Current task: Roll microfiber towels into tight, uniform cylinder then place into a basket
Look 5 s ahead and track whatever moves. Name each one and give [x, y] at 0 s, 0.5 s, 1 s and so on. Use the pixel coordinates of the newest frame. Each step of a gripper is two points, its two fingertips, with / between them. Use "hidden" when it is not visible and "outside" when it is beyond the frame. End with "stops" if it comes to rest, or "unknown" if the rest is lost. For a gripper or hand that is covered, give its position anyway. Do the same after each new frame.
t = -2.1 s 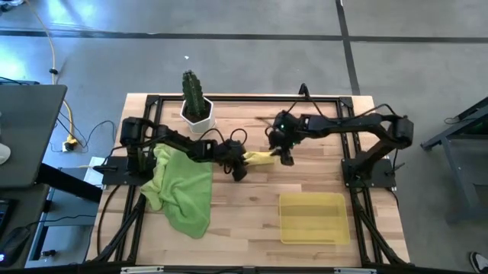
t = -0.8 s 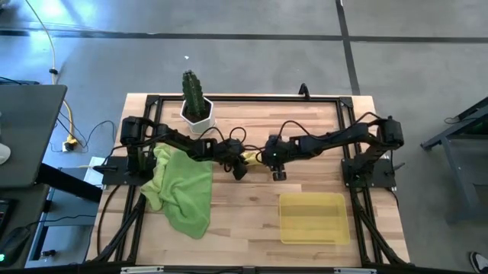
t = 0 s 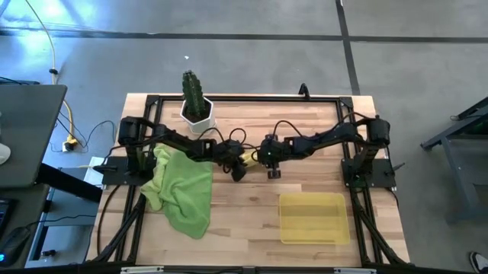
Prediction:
rolled yellow towel: [256, 158] [262, 155] [274, 153] [288, 172] [298, 190] [303, 201] stops
robot's left gripper: [245, 165]/[246, 167] [232, 166]/[234, 170] [232, 165]/[234, 168] [232, 163]/[234, 166] [232, 162]/[234, 165] [232, 162]/[234, 165] [232, 162]/[234, 165] [232, 162]/[234, 165] [233, 161]/[234, 164] [215, 178]/[216, 181] [202, 173]/[204, 176]
robot's right gripper: [263, 161]/[263, 156] [268, 157]/[268, 157] [283, 155]/[283, 154] [301, 175]/[301, 175] [306, 193]/[306, 193] [309, 203]/[309, 202] [309, 204]/[309, 203] [312, 207]/[313, 198] [314, 201]/[315, 192] [300, 157]/[305, 150] [284, 151]/[289, 144]

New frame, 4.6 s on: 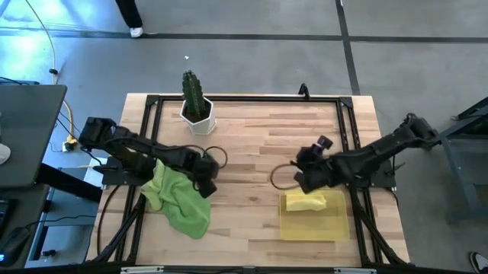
green microfiber towel: [187, 192] [194, 191] [202, 191] [206, 190] [207, 190] [207, 188] [220, 183] [237, 173] [247, 166] [250, 167] [251, 168]
robot's left gripper: [205, 179]/[207, 182] [202, 173]/[204, 176] [229, 169]/[230, 172] [225, 168]/[227, 172] [204, 190]/[206, 193] [202, 188]/[204, 190] [220, 182]/[222, 185] [233, 174]/[234, 177] [233, 164]/[234, 167] [237, 174]/[238, 178] [243, 178]/[244, 181]
robot's right gripper: [297, 154]/[302, 147] [283, 150]/[287, 143] [282, 149]/[287, 142] [275, 148]/[279, 141] [237, 159]/[237, 151] [226, 159]/[226, 152] [241, 155]/[241, 148] [264, 145]/[265, 138] [276, 143]/[276, 136] [273, 137]/[277, 132] [274, 133]/[281, 128]

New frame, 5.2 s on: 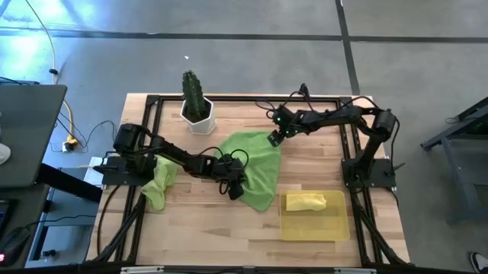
green microfiber towel: [252, 168] [252, 168] [252, 167] [255, 170] [255, 173] [255, 176] [258, 171] [261, 155] [262, 162] [263, 169] [263, 173]
robot's left gripper: [243, 178]/[244, 182] [243, 178]/[244, 181] [249, 172]/[249, 175] [253, 148]/[254, 152] [261, 146]/[261, 151] [263, 148]/[262, 153] [262, 162]/[260, 167] [264, 158]/[264, 163] [262, 156]/[263, 162] [264, 168]/[263, 174] [264, 176]/[262, 181]
robot's right gripper: [273, 137]/[280, 132] [273, 139]/[274, 138] [273, 135]/[274, 135] [272, 144]/[272, 144] [270, 147]/[270, 147] [268, 151]/[268, 151] [270, 145]/[270, 145] [271, 131]/[271, 131] [279, 166]/[279, 166] [273, 171]/[273, 171] [268, 166]/[268, 166]

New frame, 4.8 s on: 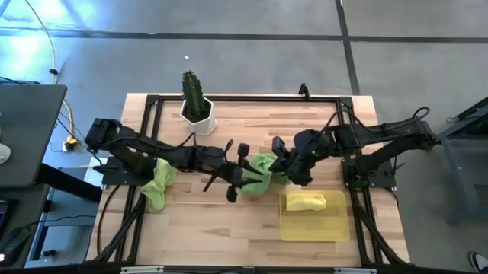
green microfiber towel: [263, 174] [263, 171] [262, 166] [263, 160] [264, 157] [264, 156] [264, 157] [259, 158] [250, 139] [243, 116] [249, 146]
robot's left gripper: [264, 174]/[263, 180] [259, 178]/[257, 183] [255, 169]/[255, 174] [251, 162]/[252, 171] [243, 158]/[245, 167] [244, 158]/[247, 167] [247, 158]/[249, 163] [237, 148]/[237, 148] [214, 117]/[214, 117] [205, 90]/[205, 90] [225, 168]/[225, 168]
robot's right gripper: [269, 170]/[269, 170] [267, 159]/[267, 159] [265, 146]/[265, 146] [266, 136]/[266, 136] [270, 129]/[270, 129] [270, 129]/[270, 129] [270, 129]/[270, 129] [274, 139]/[274, 139] [276, 122]/[276, 122] [281, 98]/[281, 98] [278, 162]/[278, 162]

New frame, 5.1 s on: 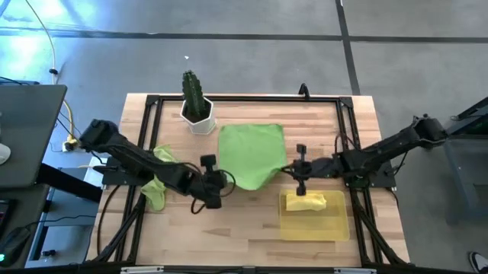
green microfiber towel: [251, 155] [251, 154] [253, 152] [253, 150] [253, 148] stops
robot's left gripper: [227, 177]/[227, 177] [227, 165]/[227, 165] [226, 149]/[226, 149] [225, 139]/[225, 139] [227, 137]/[227, 137] [225, 134]/[225, 134] [225, 133]/[225, 133] [226, 133]/[226, 133] [229, 132]/[229, 132] [228, 131]/[228, 131] [226, 128]/[231, 133]
robot's right gripper: [279, 169]/[279, 169] [281, 162]/[281, 162] [279, 148]/[279, 148] [277, 140]/[277, 140] [278, 134]/[278, 134] [279, 132]/[279, 132] [279, 130]/[279, 130] [279, 129]/[280, 127] [277, 129]/[281, 122] [276, 136]/[279, 132] [273, 138]/[276, 134]

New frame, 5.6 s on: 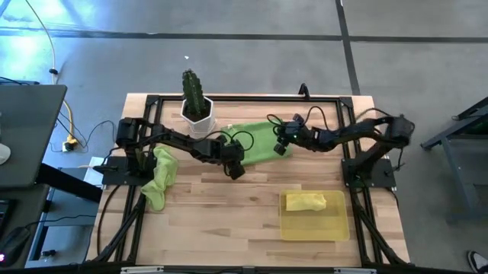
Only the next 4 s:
green microfiber towel: [255, 143] [255, 143] [255, 144] [254, 151] [254, 151] [255, 154] [257, 159] stops
robot's left gripper: [236, 154]/[239, 159] [237, 157]/[239, 161] [239, 163]/[242, 167] [253, 170]/[254, 175] [238, 151]/[239, 157] [232, 164]/[234, 169] [246, 172]/[247, 177] [236, 167]/[235, 172] [237, 166]/[236, 172]
robot's right gripper: [274, 132]/[277, 128] [274, 154]/[278, 151] [279, 152]/[283, 149] [279, 139]/[283, 135] [274, 150]/[278, 147] [280, 144]/[284, 141] [279, 134]/[282, 129] [271, 160]/[272, 154] [273, 155]/[275, 150]

